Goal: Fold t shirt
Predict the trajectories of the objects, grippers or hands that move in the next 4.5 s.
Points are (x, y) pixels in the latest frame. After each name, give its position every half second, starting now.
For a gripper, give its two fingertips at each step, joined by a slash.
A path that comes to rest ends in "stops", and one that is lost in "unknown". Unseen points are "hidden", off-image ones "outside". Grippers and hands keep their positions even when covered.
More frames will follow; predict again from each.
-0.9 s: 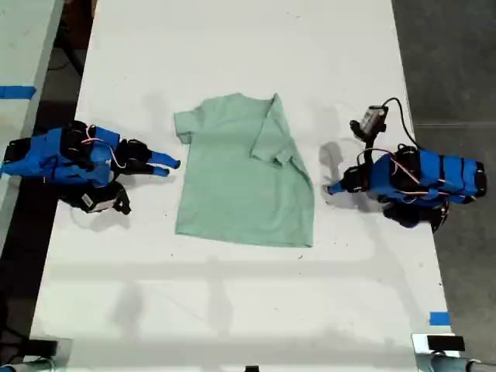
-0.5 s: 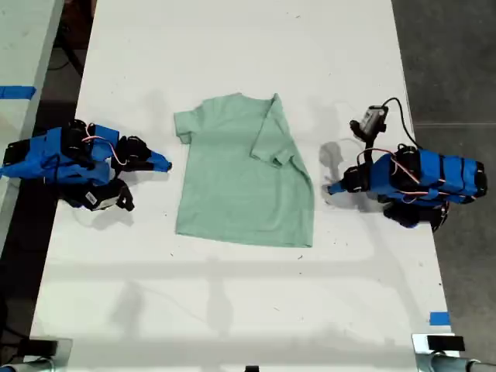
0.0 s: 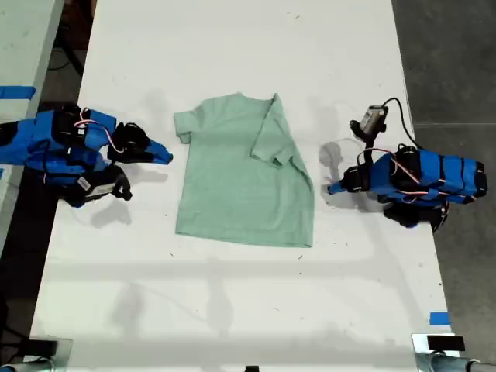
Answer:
robot's left gripper: (172, 165)/(172, 165) (174, 115)/(186, 112) (177, 118)/(190, 116) (179, 124)/(180, 124) (205, 110)/(206, 110) (243, 132)/(243, 133) (241, 140)/(253, 145) (173, 143)/(177, 140) (172, 154)/(174, 153) (170, 149)/(170, 149)

